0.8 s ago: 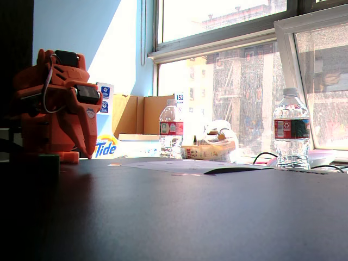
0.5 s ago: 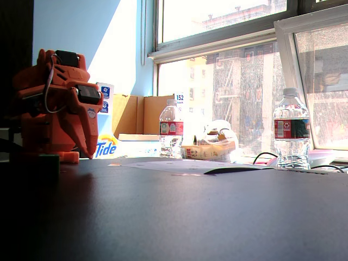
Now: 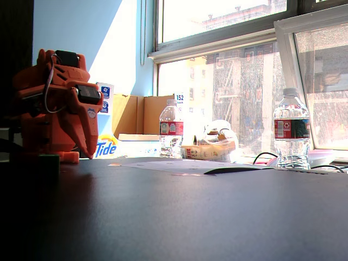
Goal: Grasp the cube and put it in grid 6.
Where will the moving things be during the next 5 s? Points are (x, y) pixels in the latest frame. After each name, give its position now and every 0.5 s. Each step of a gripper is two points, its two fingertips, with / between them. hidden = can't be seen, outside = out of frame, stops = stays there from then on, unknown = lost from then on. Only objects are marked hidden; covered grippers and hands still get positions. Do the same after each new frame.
dark green cube: (49, 165) (49, 165) (49, 165) (49, 165) (49, 165) (49, 165) (49, 165) (49, 165) (49, 165) (52, 162) (85, 149)
orange gripper: (91, 159)/(92, 156) (91, 159)/(92, 156) (88, 159)/(90, 157) (85, 158)/(88, 154) (73, 151)/(84, 140) (61, 157)/(72, 146) (53, 162)/(59, 157) (50, 164)/(41, 157) (49, 167)/(38, 166) (52, 165)/(42, 165) (82, 152)/(80, 152)

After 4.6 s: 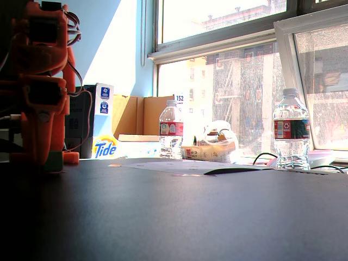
dark green cube: (52, 162) (94, 146) (135, 130) (168, 120) (167, 136) (165, 149) (163, 153) (161, 157) (159, 161) stops
orange gripper: (52, 164)/(42, 165) (89, 149)/(89, 149) (127, 133)/(135, 133) (156, 124)/(172, 123) (155, 139)/(170, 140) (151, 145)/(165, 146) (134, 115)/(144, 115) (117, 86)/(123, 83) (101, 72)/(104, 67) (88, 120)/(90, 116) (81, 151)/(83, 148)

